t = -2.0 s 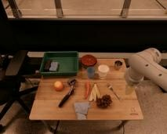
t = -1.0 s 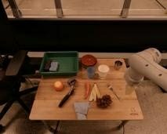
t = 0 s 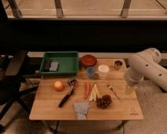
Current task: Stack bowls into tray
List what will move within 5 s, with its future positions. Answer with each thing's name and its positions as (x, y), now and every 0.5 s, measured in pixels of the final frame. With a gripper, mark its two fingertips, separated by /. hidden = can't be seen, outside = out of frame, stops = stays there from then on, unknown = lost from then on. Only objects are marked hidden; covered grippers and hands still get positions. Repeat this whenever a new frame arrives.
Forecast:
robot's right gripper: (128, 95)/(124, 79) (128, 93)/(124, 77) (116, 81)/(113, 65) (108, 77)/(106, 61) (108, 76)/(106, 60) (102, 69)/(101, 55) (96, 66)/(95, 53) (96, 66)/(95, 53) (95, 63)/(92, 50) (96, 62)/(90, 51) (96, 62)/(90, 51)

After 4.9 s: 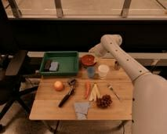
red bowl: (89, 62) (89, 62) (89, 62) (89, 62) (89, 61) (88, 61) (87, 60) (93, 51) (89, 46) (82, 41) (76, 38)
robot's right gripper: (96, 62)/(90, 51) (98, 64)/(92, 53) (100, 64)/(93, 54) (98, 65)/(92, 55) (96, 68)/(89, 59) (92, 68)/(88, 62) (92, 64)/(91, 63) (98, 57)/(97, 57) (97, 51)/(97, 50) (88, 47)/(88, 46) (82, 44)/(81, 43)

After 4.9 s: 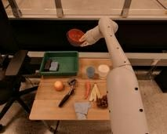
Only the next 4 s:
red bowl: (76, 38) (76, 38) (72, 43) (67, 49) (66, 51) (65, 54) (65, 58) (65, 61) (64, 60)
robot's right gripper: (82, 44)/(81, 43) (82, 44)/(82, 43) (78, 49)/(78, 48) (74, 56)/(73, 55) (73, 57)/(72, 56) (72, 59)/(71, 58) (71, 66)/(70, 65) (71, 68)/(68, 63) (73, 69)/(66, 59)

